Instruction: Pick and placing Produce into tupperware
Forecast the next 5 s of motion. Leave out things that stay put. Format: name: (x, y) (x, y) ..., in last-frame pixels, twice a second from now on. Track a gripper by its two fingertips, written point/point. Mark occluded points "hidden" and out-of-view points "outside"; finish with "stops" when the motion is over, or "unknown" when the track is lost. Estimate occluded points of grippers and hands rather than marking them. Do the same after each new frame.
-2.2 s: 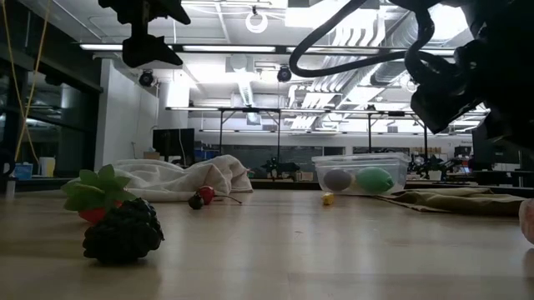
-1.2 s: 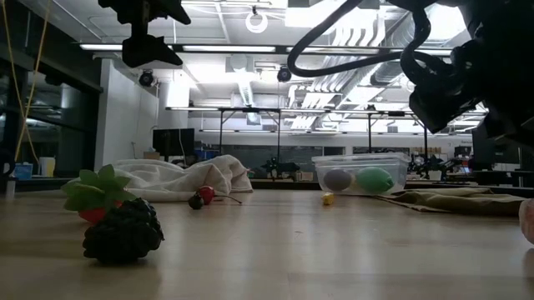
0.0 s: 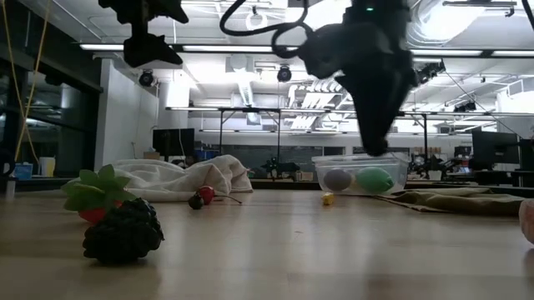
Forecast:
robot's left gripper: (183, 63)/(191, 27) (183, 60)/(186, 23) (184, 60)/(185, 24) (180, 63)/(183, 26) (177, 67)/(182, 32) (177, 67)/(183, 32) (177, 67)/(183, 32) (178, 66)/(181, 32) (178, 66)/(181, 32) stops
robot's right gripper: (370, 147)/(375, 147) (351, 107)/(356, 105) (352, 89)/(357, 89) (356, 125)/(361, 126) (351, 152)/(356, 153) (350, 153)/(358, 154) (349, 151)/(358, 152) (337, 69)/(346, 79) (356, 18)/(375, 34) (450, 4)/(503, 12) (456, 60)/(517, 59)

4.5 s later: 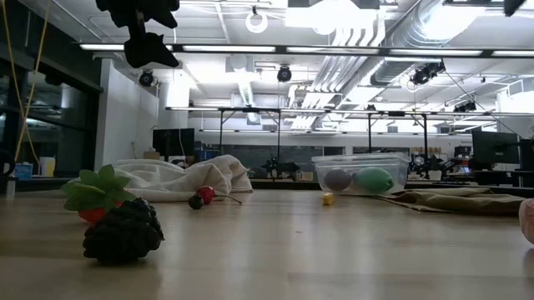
pink toy peach: (532, 221) (532, 221) (532, 221) (532, 221) (532, 221) (532, 221) (532, 221) (532, 223) (532, 225) (448, 146) (389, 64)
robot's left gripper: (179, 66)/(180, 32) (177, 66)/(177, 32) (171, 70)/(170, 37) stops
robot's right gripper: (450, 4)/(503, 12) (456, 60)/(517, 59) (485, 107)/outside (517, 176)/outside (520, 203)/outside (509, 212)/outside (515, 221)/outside (508, 234)/outside (526, 235)/outside (438, 167)/(468, 171) (367, 56)/(382, 60)

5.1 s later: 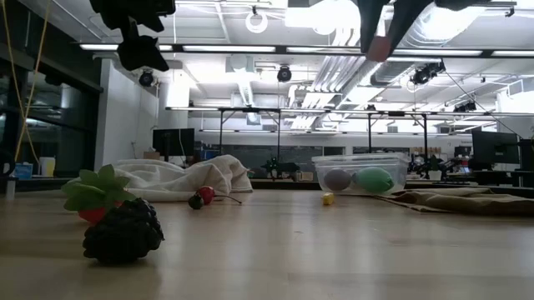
pink toy peach: (379, 48) (370, 80) (365, 115) (370, 150) (360, 157) (357, 182) stops
robot's left gripper: (169, 70)/(167, 37) (170, 69)/(171, 34) (169, 73)/(176, 38) (169, 76)/(180, 44) (171, 77)/(183, 48) (171, 78)/(183, 51) (172, 77)/(181, 50) (173, 80)/(186, 57) (183, 70)/(191, 45) (172, 76)/(173, 51) (172, 75)/(170, 50)
robot's right gripper: (367, 55)/(381, 59) (356, 80)/(365, 81) (358, 116)/(364, 118) (365, 155)/(371, 156) (352, 154)/(362, 156) (335, 147)/(345, 151) (307, 110)/(311, 120) (305, 114)/(319, 124) (319, 136)/(338, 141) (298, 168)/(318, 170) (313, 168)/(334, 169)

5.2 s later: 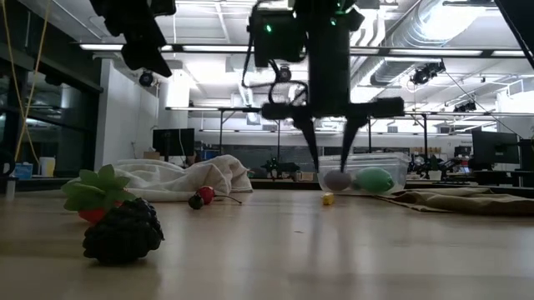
small yellow toy corn: (327, 199) (327, 199) (327, 199) (327, 199) (327, 199) (327, 199) (329, 199) (331, 199) (313, 183) (284, 155) (305, 136)
robot's right gripper: (322, 172)/(343, 172) (328, 166)/(347, 169) (320, 178)/(338, 182) (308, 152)/(320, 155) (318, 173)/(336, 175) (319, 195)/(338, 197) (320, 201)/(340, 202) (327, 203)/(336, 204) (313, 189)/(318, 190) (268, 155)/(272, 157) (298, 135)/(301, 137)

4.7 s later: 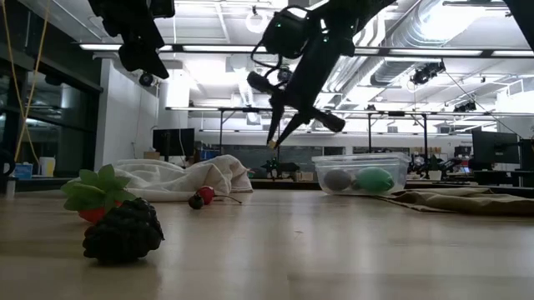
small yellow toy corn: (272, 144) (327, 131) (347, 134) (358, 141) (357, 153) (356, 162) (355, 171) stops
robot's left gripper: (168, 78)/(167, 52) (172, 77)/(177, 51) (172, 78)/(179, 54) (172, 79)/(179, 55) (172, 79)/(179, 56) (171, 80)/(178, 56) (160, 87)/(167, 68) (164, 84)/(156, 44) (200, 17)/outside (198, 58)/(173, 0) (179, 117)/(128, 92)
robot's right gripper: (270, 145)/(273, 147) (323, 133)/(326, 134) (356, 138)/(360, 139) (357, 149)/(361, 149) (355, 160)/(358, 160) (353, 159)/(358, 159) (337, 133)/(346, 135) (333, 60)/(338, 68) (370, 57)/(370, 65) (392, 53)/(388, 62) (406, 55)/(402, 63)

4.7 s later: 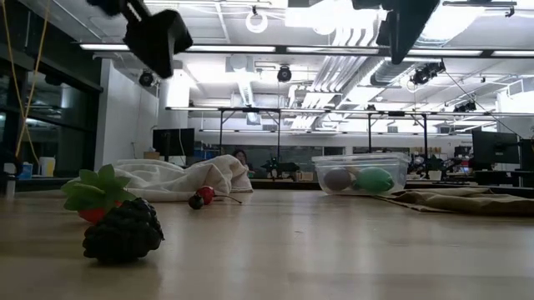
red strawberry with green leaves: (98, 196) (98, 196) (98, 196) (98, 196) (98, 196) (99, 196) (102, 196) (105, 195) (101, 197) (109, 191) (140, 170)
robot's left gripper: (188, 84)/(156, 35) (182, 128)/(124, 111) (179, 163)/(106, 160) (173, 169)/(124, 169) (174, 169)/(110, 167) (167, 196)/(99, 198) (170, 216)/(106, 222) (165, 217)/(112, 222) (157, 217)/(118, 221) (156, 216)/(119, 219) (197, 182)/(173, 181)
robot's right gripper: (401, 55)/(397, 64) (405, 51)/(401, 58) (403, 41)/(403, 49) (404, 41)/(404, 49) (404, 41)/(403, 49) (401, 42)/(401, 50) (399, 42)/(399, 49) (398, 43)/(398, 50) (398, 43)/(398, 50) (395, 42)/(395, 49) (389, 47)/(390, 52)

